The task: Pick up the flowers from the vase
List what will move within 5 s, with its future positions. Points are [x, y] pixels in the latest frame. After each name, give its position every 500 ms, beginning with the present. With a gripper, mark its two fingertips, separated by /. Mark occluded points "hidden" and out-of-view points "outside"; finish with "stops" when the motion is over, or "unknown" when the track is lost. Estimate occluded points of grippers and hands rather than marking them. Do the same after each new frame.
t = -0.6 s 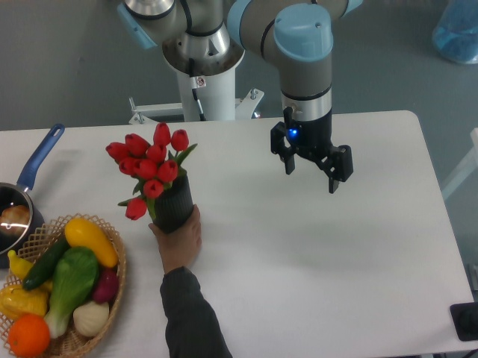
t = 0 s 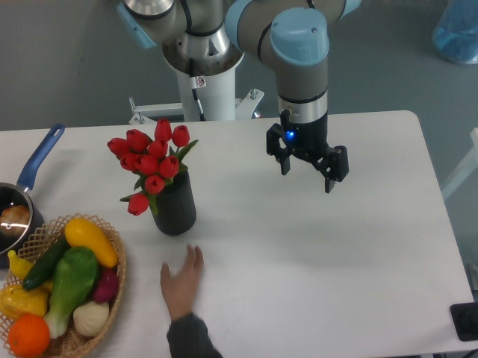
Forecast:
red tulip bouquet: [152, 166] [152, 166] [152, 166] [151, 166] [150, 163] [147, 160] [145, 159] [146, 164] [144, 161] [141, 158] [149, 157]
dark ribbed vase: [170, 198] [170, 198] [170, 198] [170, 198] [170, 198] [167, 196] [162, 192] [164, 194] [167, 197] [169, 200] [170, 201]
gripper: [330, 187]/[289, 171] [313, 190]/[274, 173] [281, 199]/[244, 178] [247, 197]/[217, 170] [210, 188]/[182, 157] [197, 187]/[171, 155] [186, 189]/[161, 156] [182, 187]/[164, 163] [167, 171]/[167, 171] [166, 170]/[166, 170] [167, 166]/[167, 166]

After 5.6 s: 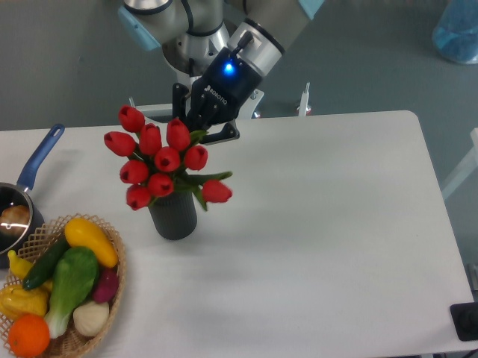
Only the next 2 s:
red tulip bouquet: [168, 159] [173, 155] [187, 166] [230, 183] [269, 201]
gripper: [174, 155]/[174, 155] [184, 141]/[184, 141] [216, 145]/[216, 145] [264, 164]/[264, 164] [294, 178]/[294, 178]

